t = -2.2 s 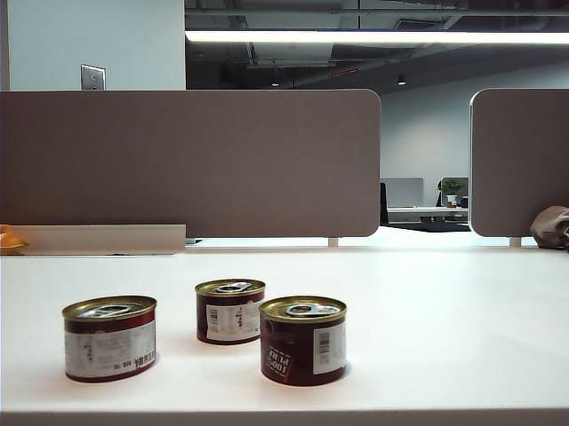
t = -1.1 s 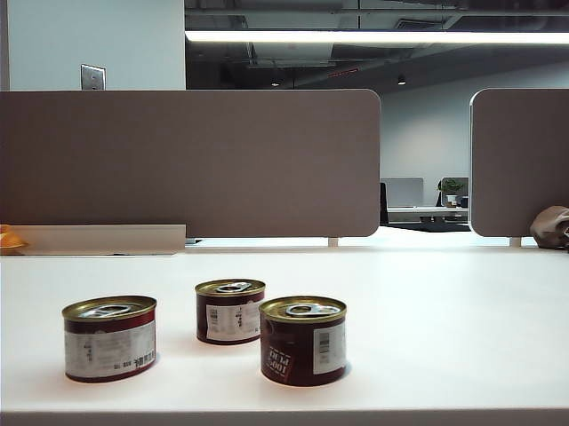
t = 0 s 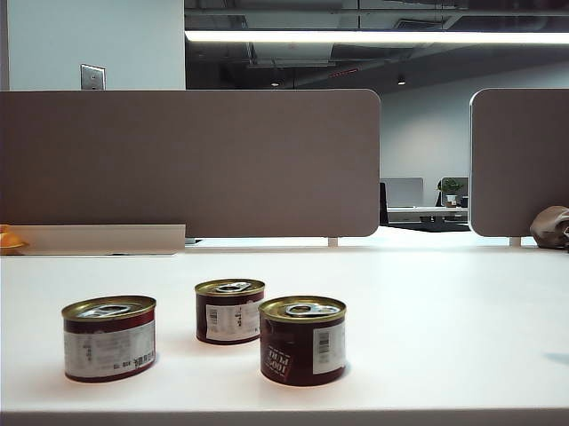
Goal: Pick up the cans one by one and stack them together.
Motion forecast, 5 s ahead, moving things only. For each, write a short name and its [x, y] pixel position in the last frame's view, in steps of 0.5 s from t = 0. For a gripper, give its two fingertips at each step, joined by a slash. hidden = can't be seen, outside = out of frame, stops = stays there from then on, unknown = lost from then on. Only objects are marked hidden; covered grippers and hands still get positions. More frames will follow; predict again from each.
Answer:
dark red can with white lettering: [303, 341] [303, 341] [303, 341] [302, 342] [300, 325] [277, 267] [244, 244] [231, 265] stops
robot's left gripper: outside [17, 210]/[30, 201] outside/[26, 231] [5, 240]/[49, 223] [1, 247]/[44, 230] [2, 257]/[48, 241] [9, 252]/[59, 233] [9, 252]/[59, 233] [11, 251]/[61, 231] [33, 248]/[81, 225] [100, 301]/[148, 278]
robot's right gripper: outside [332, 213]/[387, 254] [290, 283]/[360, 290] [252, 324]/[327, 325] [235, 336]/[284, 334] [230, 255]/[273, 256] [201, 254]/[244, 255] [195, 267]/[238, 267] [182, 270]/[253, 269] [221, 130]/[289, 147] [281, 34]/[346, 57]

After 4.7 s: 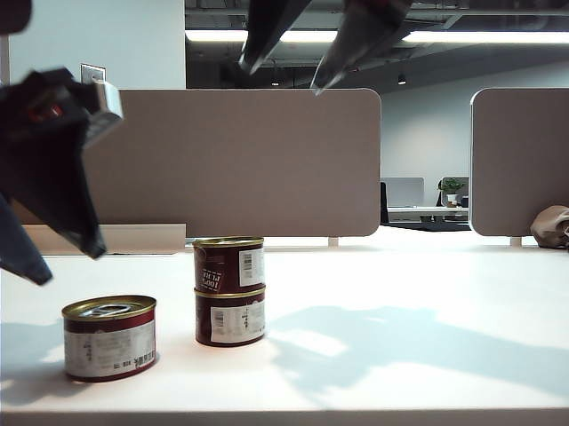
dark red can with white label: [109, 338] [116, 336] [113, 327] [110, 323] [108, 323] [108, 323] [109, 323] [109, 298] [145, 211] [181, 196] [207, 205]
robot's left gripper: [53, 284]/[102, 260] [123, 305]/[173, 298] [111, 297]/[164, 301] [116, 266]/[169, 268] [104, 254]/[152, 266] [98, 304]/[143, 323] [101, 315]/[135, 330] [82, 310]/[115, 326] [132, 214]/[170, 210] [168, 196]/[206, 185] [197, 217]/[237, 204]
robot's right gripper: [254, 58]/[320, 82] [288, 39]/[354, 62] [292, 40]/[357, 63] [304, 47]/[368, 67] [306, 48]/[370, 68] [313, 54]/[377, 74] [319, 58]/[381, 77] [319, 58]/[382, 77] [330, 62]/[374, 75] [360, 73]/[365, 75] [371, 79]/[373, 79]

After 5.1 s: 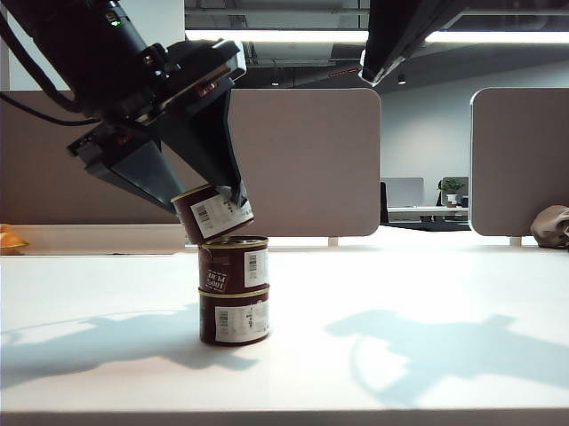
dark red can with white lettering: [233, 265] [244, 264] [244, 264] [238, 263] [232, 262] [222, 265] stops
dark red can with white label: [234, 313] [245, 313] [245, 313] [243, 311] [240, 309] [223, 313] stops
dark red can with white label: [212, 211] [228, 207] [233, 210] [228, 211] [224, 212] stops
robot's left gripper: [199, 216]/[239, 203] [214, 212]/[253, 197] [219, 217]/[258, 202] [223, 219]/[262, 204] [207, 222]/[248, 209] [187, 237]/[244, 222] [211, 104]/[212, 103] outside outside outside outside
robot's right gripper: [371, 79]/[373, 79] [379, 82]/[381, 82] [382, 82]/[384, 82] [382, 82]/[384, 82] [382, 82]/[384, 82] [381, 81]/[382, 81] [376, 47]/[377, 48] outside outside outside outside

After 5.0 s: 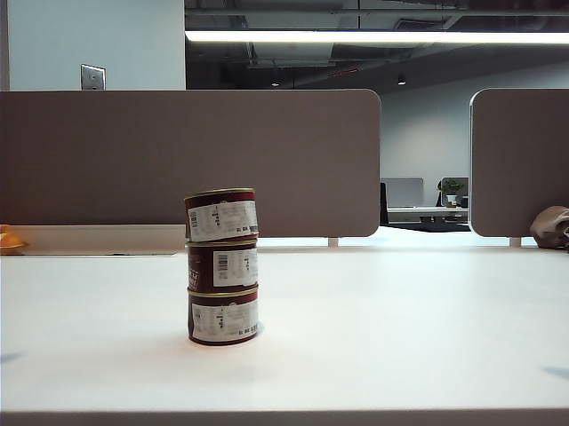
robot's right gripper: outside outside/[534, 1] outside outside outside outside outside outside outside outside outside

